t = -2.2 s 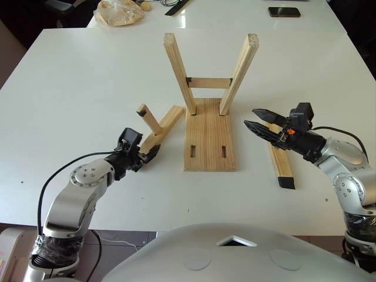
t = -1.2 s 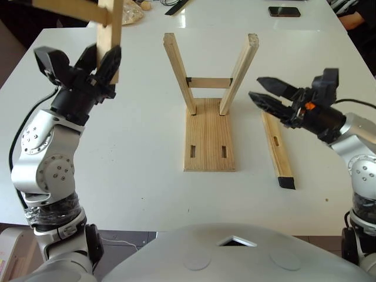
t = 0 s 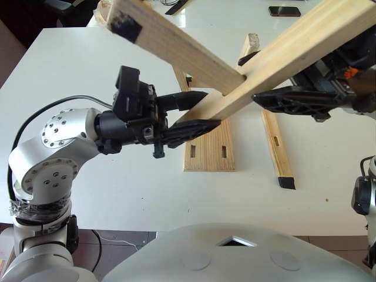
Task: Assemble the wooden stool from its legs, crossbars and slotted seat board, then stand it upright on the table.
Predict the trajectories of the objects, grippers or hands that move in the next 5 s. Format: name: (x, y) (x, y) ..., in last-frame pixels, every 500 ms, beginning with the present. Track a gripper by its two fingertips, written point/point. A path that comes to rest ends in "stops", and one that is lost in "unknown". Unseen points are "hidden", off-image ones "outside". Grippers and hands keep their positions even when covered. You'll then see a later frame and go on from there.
wooden leg with crossbar: (256, 69) (250, 84) (250, 100) (251, 116) (253, 129) (248, 131) (245, 131) stops
slotted wooden leg with black tip: (278, 148) (278, 148) (278, 148) (278, 148) (278, 148) (278, 148) (278, 148) (278, 148) (278, 150) (279, 147) (276, 110)
left gripper: (209, 93)/(222, 122) (206, 101)/(219, 127) (189, 112)/(201, 136) (172, 124)/(184, 145) (163, 130)/(175, 149) (166, 131)/(178, 150) (167, 131)/(180, 149) (161, 136)/(175, 151) (156, 140)/(173, 153) (150, 135)/(169, 146) (100, 61)/(131, 70)
right gripper: (238, 62)/(251, 97) (237, 71)/(246, 96) (240, 89)/(245, 112) (243, 107)/(245, 127) (245, 121)/(246, 140) (240, 124)/(242, 143) (239, 127)/(241, 148) (269, 133)/(264, 155) (289, 150)/(275, 167) (292, 150)/(278, 161) (295, 120)/(282, 130)

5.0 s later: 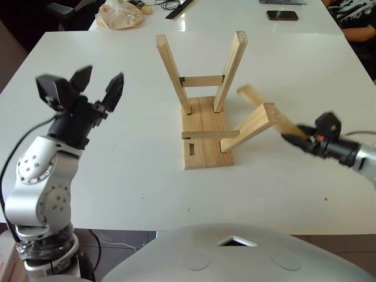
slotted wooden seat board with two legs: (205, 109) (205, 109) (205, 109) (205, 109) (205, 109) (205, 109) (205, 109) (205, 108) (203, 106) (202, 104) (201, 102)
wooden leg with crossbar: (244, 130) (244, 130) (244, 130) (244, 130) (244, 130) (244, 130) (244, 130) (243, 129) (240, 127) (240, 123) (240, 119)
slotted wooden leg with black tip: (275, 116) (297, 18) (226, 48) (223, 73) (226, 50) (106, 48) (138, 101) (158, 132) (162, 129) (166, 127) (171, 125)
left gripper: (92, 65)/(122, 72) (220, 0)/(254, 39) (253, 31)/(271, 85) (249, 58)/(258, 90) (234, 8)/(241, 42) (119, 29)/(128, 58) (150, 88)/(155, 110) (170, 123)/(173, 141) (173, 121)/(175, 140) (177, 120)/(179, 138) (182, 118)/(183, 136)
right gripper: (294, 126)/(281, 135) (311, 34)/(299, 59) (276, 72)/(271, 106) (269, 95)/(267, 127) (292, 30)/(304, 58) (309, 50)/(307, 63) (292, 67)/(289, 81) (280, 79)/(276, 95) (276, 80)/(272, 95) (274, 72)/(267, 89) (272, 64)/(263, 82)

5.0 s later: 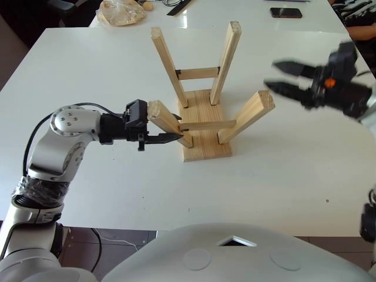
slotted wooden seat board with two legs: (201, 102) (209, 97) (207, 99) (208, 98) (206, 96) (207, 95) (204, 97) (201, 100) (201, 101) (201, 103) (194, 106)
wooden leg with crossbar: (240, 119) (254, 109) (250, 107) (251, 106) (248, 104) (249, 103) (248, 106) (248, 108) (253, 106) (257, 105) (253, 95)
slotted wooden leg with black tip: (171, 125) (190, 117) (190, 117) (191, 117) (190, 115) (192, 114) (189, 118) (190, 123) (200, 126) (210, 130) (219, 129)
left gripper: (182, 118)/(183, 136) (199, 111)/(203, 127) (199, 111)/(203, 127) (199, 111)/(204, 126) (198, 110)/(202, 125) (200, 108)/(205, 123) (198, 118)/(203, 134) (197, 126)/(203, 143) (199, 129)/(210, 147) (201, 132)/(216, 150) (179, 143)/(191, 160)
right gripper: (272, 64)/(263, 82) (246, 0)/(222, 22) (209, 98)/(194, 112) outside (267, 70)/(246, 78) (315, 63)/(290, 71) (288, 76)/(264, 86) (255, 97)/(237, 110) (247, 122)/(236, 136) (239, 147)/(236, 162) (248, 131)/(243, 146)

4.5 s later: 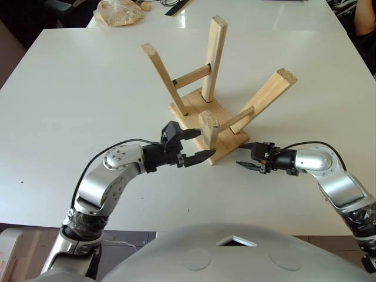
slotted wooden seat board with two legs: (201, 103) (194, 106) (188, 108) (190, 110) (195, 119) (220, 117) (220, 112) (212, 121) (205, 130) (204, 128) (202, 127)
wooden leg with crossbar: (257, 105) (253, 95) (250, 90) (250, 90) (251, 94) (268, 98) (257, 92) (242, 101) (231, 112) stops
slotted wooden leg with black tip: (210, 130) (219, 129) (225, 129) (230, 130) (251, 137) (279, 135) (282, 104) (261, 95) (240, 94) stops
left gripper: (201, 132)/(216, 150) (179, 143)/(191, 160) (144, 128)/(157, 142) (127, 101)/(142, 114) (151, 127)/(164, 141) (152, 126)/(167, 140) (147, 116)/(162, 130) (142, 122)/(155, 138) (139, 129)/(150, 147) (138, 127)/(149, 144) (138, 125)/(149, 142)
right gripper: (239, 147)/(236, 162) (248, 131)/(243, 146) (251, 125)/(245, 139) (247, 132)/(241, 146) (254, 140)/(246, 151) (267, 147)/(256, 157) (263, 136)/(260, 152) (262, 132)/(259, 150) (262, 132)/(257, 150) (258, 137)/(251, 153) (254, 141)/(246, 156)

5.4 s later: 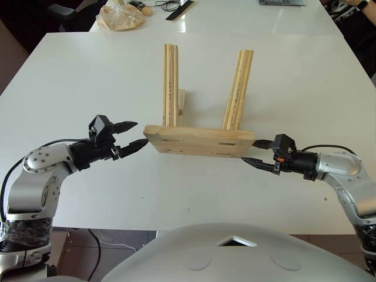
slotted wooden seat board with two legs: (201, 125) (205, 123) (203, 120) (202, 121) (202, 121) (196, 95) (189, 61) (202, 47) (203, 59) stops
wooden leg with crossbar: (231, 110) (233, 108) (230, 105) (230, 106) (230, 107) (230, 89) (230, 66) (241, 62) (240, 71) stops
slotted wooden leg with black tip: (238, 92) (241, 90) (237, 85) (238, 87) (238, 88) (231, 87) (222, 86) (226, 90) (225, 101) stops
left gripper: (138, 123)/(149, 140) (145, 124)/(154, 140) (145, 125)/(154, 141) (144, 125)/(153, 141) (143, 125)/(151, 141) (123, 122)/(135, 134) (99, 119)/(116, 125) (85, 118)/(104, 120) (89, 119)/(108, 121) (109, 100)/(127, 102) (123, 100)/(142, 102)
right gripper: (251, 144)/(241, 158) (251, 147)/(244, 161) (250, 140)/(242, 154) (244, 139)/(236, 152) (237, 139)/(229, 151) (238, 101)/(230, 105) (241, 53)/(231, 48) (255, 34)/(248, 24) (254, 49)/(248, 41) (290, 38)/(281, 28) (291, 68)/(278, 63)

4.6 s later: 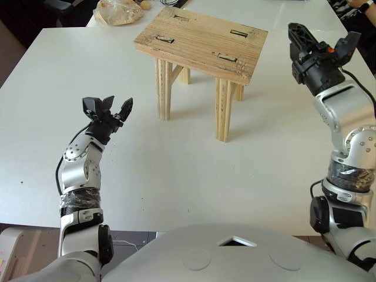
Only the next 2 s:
left gripper: (114, 96)/(132, 98) (126, 102)/(144, 103) (135, 104)/(154, 105) (133, 99)/(153, 100) (133, 97)/(152, 97)
right gripper: (300, 34)/(290, 24) (289, 77)/(275, 72) (287, 103)/(270, 100) (291, 96)/(275, 94) (293, 95)/(277, 93)

